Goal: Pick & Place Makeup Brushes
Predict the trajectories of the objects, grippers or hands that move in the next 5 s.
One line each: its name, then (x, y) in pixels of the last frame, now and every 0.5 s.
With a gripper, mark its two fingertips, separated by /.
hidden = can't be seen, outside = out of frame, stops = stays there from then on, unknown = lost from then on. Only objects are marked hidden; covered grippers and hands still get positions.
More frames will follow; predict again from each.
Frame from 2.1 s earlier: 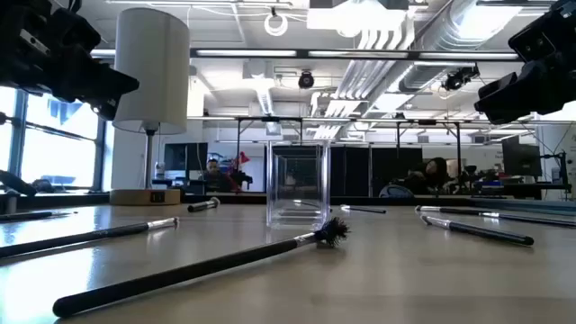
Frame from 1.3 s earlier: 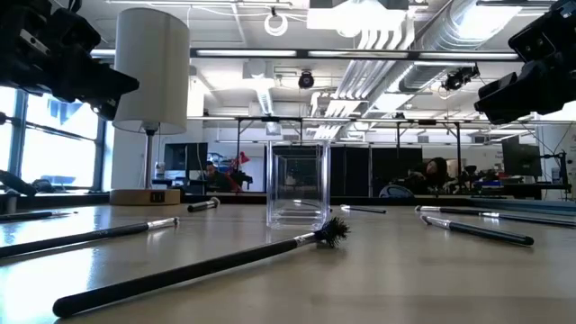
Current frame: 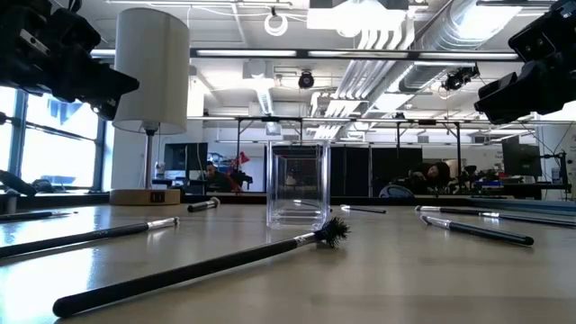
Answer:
slim black makeup brush: (452, 211) (452, 211) (452, 211) (452, 211) (452, 211) (452, 211) (452, 211) (452, 211) (452, 211) (451, 209) (428, 170)
robot's right gripper: (479, 106)/(479, 106) (479, 106)/(479, 106) (479, 106)/(479, 106) (472, 84)/(472, 84) (436, 76)/(436, 76) (402, 133)/(403, 134) (410, 184)/(418, 182) (416, 200)/(424, 199) (417, 214)/(424, 212) (423, 214)/(423, 214) (412, 162)/(412, 162)

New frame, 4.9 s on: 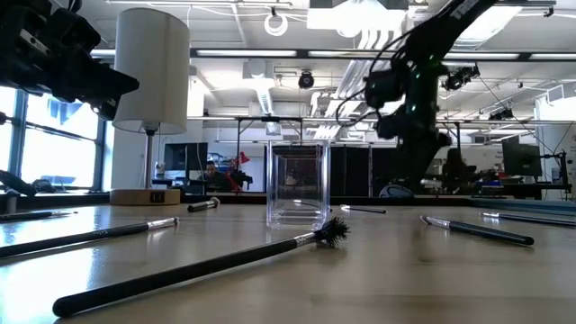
slim black makeup brush: (445, 187) (358, 99) (293, 103) (296, 130) (293, 134) (295, 138) (307, 159) (311, 170) stops
robot's left gripper: (134, 84)/(134, 84) (134, 84)/(134, 84) (134, 84)/(134, 84) (134, 84)/(134, 84) (139, 87)/(139, 87) (140, 87)/(140, 87) (140, 86)/(140, 86) (140, 86)/(140, 86) (146, 91)/(143, 87) (149, 102)/(150, 91) (59, 176)/(72, 175)
robot's right gripper: (419, 179)/(419, 179) (339, 74)/(339, 74) (290, 66)/(290, 66) (290, 99)/(290, 99) (284, 91)/(290, 97) (289, 80)/(294, 86) (301, 107)/(309, 116) (314, 125)/(327, 136) (329, 73)/(341, 90) (441, 138)/(443, 139) (468, 142)/(469, 142)

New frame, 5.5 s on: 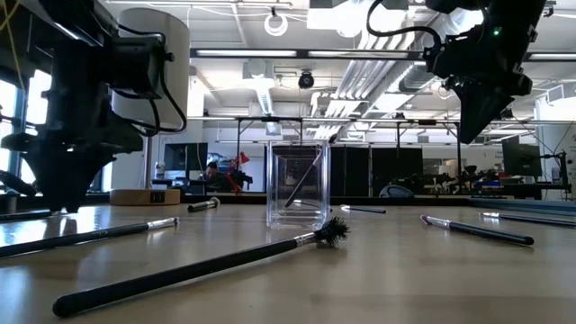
fine-tipped black makeup brush: (32, 216) (32, 216) (32, 216) (32, 216) (32, 216) (34, 215) (44, 210) (54, 204) (77, 194) (157, 167) (237, 140)
robot's left gripper: (56, 208)/(71, 209) (73, 208)/(87, 209) (65, 215)/(80, 217) (61, 216)/(77, 218) (63, 212)/(79, 214) (69, 205)/(83, 207) (70, 210)/(84, 212) (81, 213)/(82, 213) (153, 169)/(153, 169) (246, 39)/(246, 39) (305, 42)/(305, 42)
robot's right gripper: (467, 142)/(467, 142) (462, 141)/(462, 141) (462, 141)/(462, 141) (461, 141)/(461, 141) (460, 141)/(461, 141) (459, 140)/(460, 140) (459, 140)/(459, 140) (458, 140)/(459, 140) (476, 132)/(476, 132) (486, 139)/(486, 139) (486, 109)/(486, 109)

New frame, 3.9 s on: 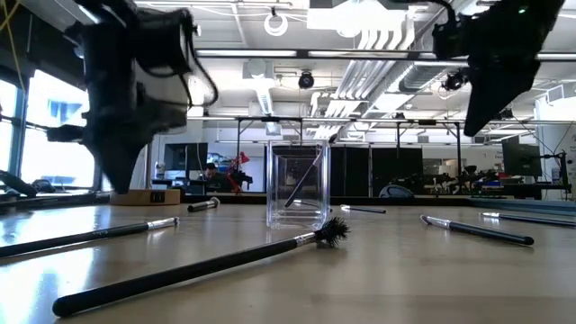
slim black makeup brush: (311, 171) (311, 171) (311, 171) (311, 171) (311, 171) (311, 171) (311, 171) (311, 171) (311, 171) (321, 172) (325, 172)
fine-tipped black makeup brush: (61, 200) (141, 173) (221, 146) (301, 119) (310, 150) (311, 166) (311, 167) (311, 167) (311, 167) (324, 165) (330, 165)
clear acrylic holder: (298, 185) (298, 185) (298, 185) (298, 185) (298, 185) (298, 185) (298, 185) (298, 185) (298, 185) (315, 185) (320, 184)
robot's left gripper: (126, 188)/(126, 188) (224, 63)/(224, 63) (303, 33)/(303, 33) (305, 68)/(305, 68) (305, 89)/(307, 87) (304, 58)/(311, 48) (216, 74)/(216, 74) (154, 82)/(154, 82) (136, 70)/(136, 70) (132, 72)/(132, 72) (130, 70)/(130, 70)
robot's right gripper: (470, 134)/(470, 134) (490, 148)/(490, 148) (483, 110)/(483, 110) (488, 110)/(488, 110) (487, 111)/(487, 111) (477, 111)/(477, 111) (432, 98)/(432, 98) (413, 156)/(413, 156) (417, 192)/(431, 191) (425, 207)/(436, 206) (406, 181)/(424, 182)

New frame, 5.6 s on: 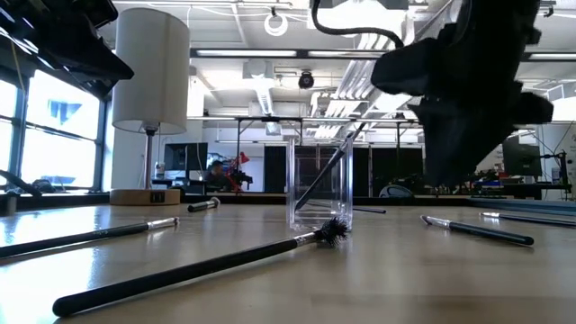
black makeup brush with silver ferrule: (477, 230) (477, 227) (475, 227) (475, 228) (476, 228) (478, 228) (509, 223) (481, 215) (364, 69) (317, 116) (310, 175)
robot's left gripper: (130, 70)/(130, 70) (130, 70)/(130, 70) (130, 70)/(130, 70) (129, 72)/(129, 72) (121, 85)/(121, 85) (118, 89)/(118, 89) (115, 89)/(115, 89) (115, 89)/(115, 89) (116, 88)/(116, 88) (119, 88)/(119, 88) (125, 90)/(125, 90)
robot's right gripper: (436, 183)/(449, 184) (424, 220)/(437, 222) (464, 183)/(479, 184) (520, 180)/(534, 181) (512, 192)/(535, 192) (499, 217)/(524, 216) (507, 228)/(518, 228) (440, 204)/(440, 204) (355, 43)/(355, 43) (304, 74)/(304, 74) (294, 92)/(299, 98)

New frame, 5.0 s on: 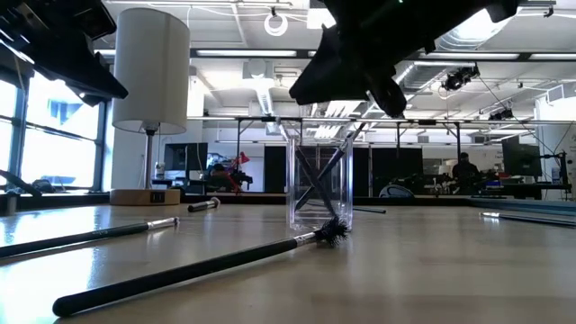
thick black makeup brush: (204, 205) (204, 205) (204, 205) (204, 205) (204, 205) (211, 202) (239, 170) (293, 97) (307, 107) (313, 126) (311, 149)
robot's left gripper: (125, 90)/(125, 90) (155, 109)/(153, 100) (198, 131)/(211, 128) (210, 176)/(226, 175) (209, 199)/(224, 200) (216, 209)/(218, 209) (259, 160)/(259, 160) (299, 88)/(299, 88) (315, 81)/(315, 81) (323, 98)/(323, 97) (321, 120)/(322, 118)
robot's right gripper: (294, 92)/(299, 98) (377, 78)/(385, 86) (444, 110)/(449, 110) (467, 166)/(471, 166) (462, 168)/(466, 168) (462, 168)/(465, 167) (461, 168)/(464, 167) (462, 168)/(465, 168) (458, 167)/(461, 167) stops

